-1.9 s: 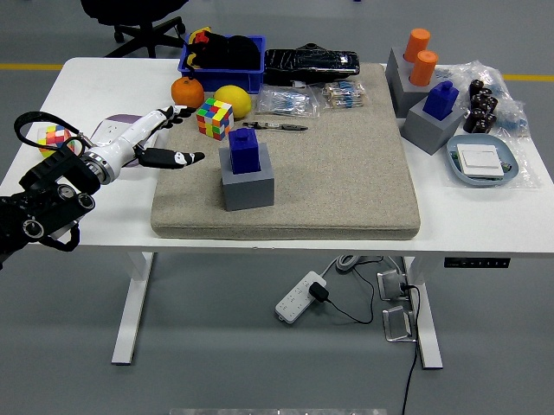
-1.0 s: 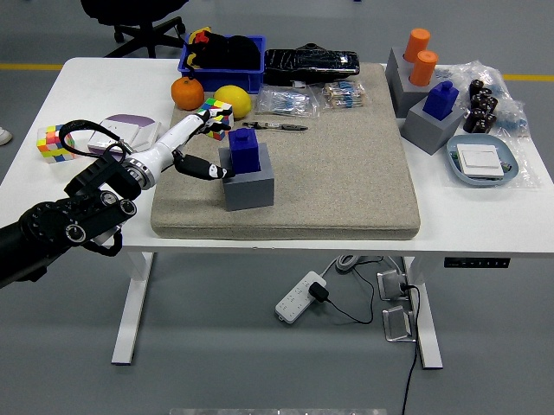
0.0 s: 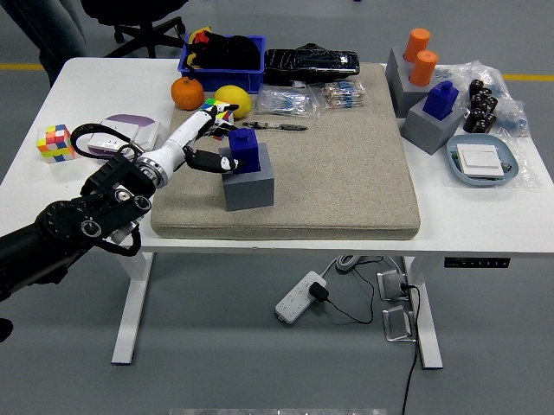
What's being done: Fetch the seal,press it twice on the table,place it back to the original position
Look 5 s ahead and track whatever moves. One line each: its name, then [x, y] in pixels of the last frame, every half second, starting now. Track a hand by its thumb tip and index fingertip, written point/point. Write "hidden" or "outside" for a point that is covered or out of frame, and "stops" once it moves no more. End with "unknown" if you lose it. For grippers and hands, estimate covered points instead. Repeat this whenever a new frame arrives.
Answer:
blue block seal: [244, 151] [245, 151] [247, 152] [248, 149] [240, 129] [204, 136] [188, 149] [197, 168] [198, 180] [198, 185] [195, 178]
black and white robot hand: [244, 163]/[238, 107] [246, 164]/[240, 113] [248, 163]/[248, 122] [251, 157]/[248, 122] [243, 137]/[237, 100] [206, 145]/[200, 109] [190, 158]/[183, 123] [200, 175]/[192, 142] [202, 187]/[195, 155] [201, 194]/[193, 162] [198, 187]/[190, 155]

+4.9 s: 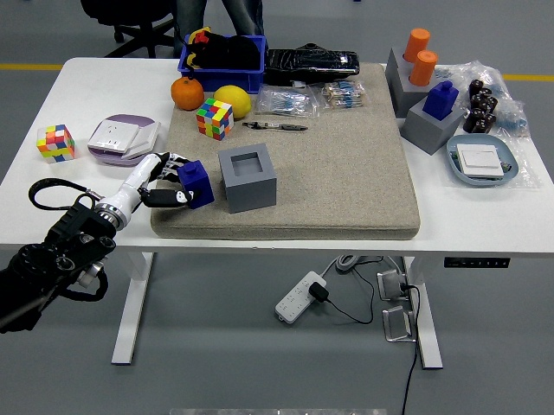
blue block seal: [196, 184] [192, 153] [209, 121] [236, 137] [248, 150] stops
black and white robot hand: [198, 194]/[190, 162] [196, 163]/[186, 130] [211, 133]/[204, 95] [238, 148]/[233, 110] [249, 161]/[247, 124] [245, 160]/[241, 123] [247, 165]/[244, 129] [248, 164]/[246, 128] [246, 167]/[248, 125] [252, 158]/[238, 104] [216, 119]/[192, 79]

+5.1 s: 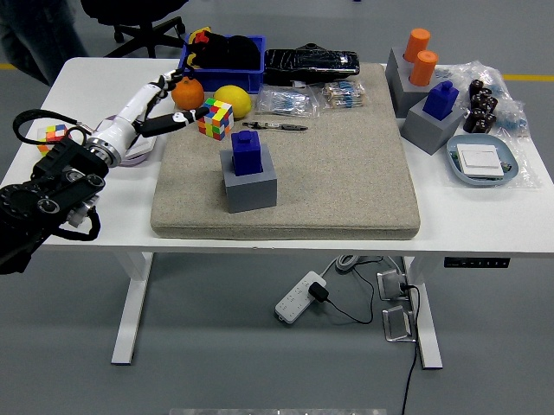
black and white robot hand: [209, 111]/[183, 73] [112, 89]/[72, 51] [85, 87]/[42, 50] [79, 86]/[36, 49] [80, 88]/[38, 50] [82, 87]/[39, 50] stops

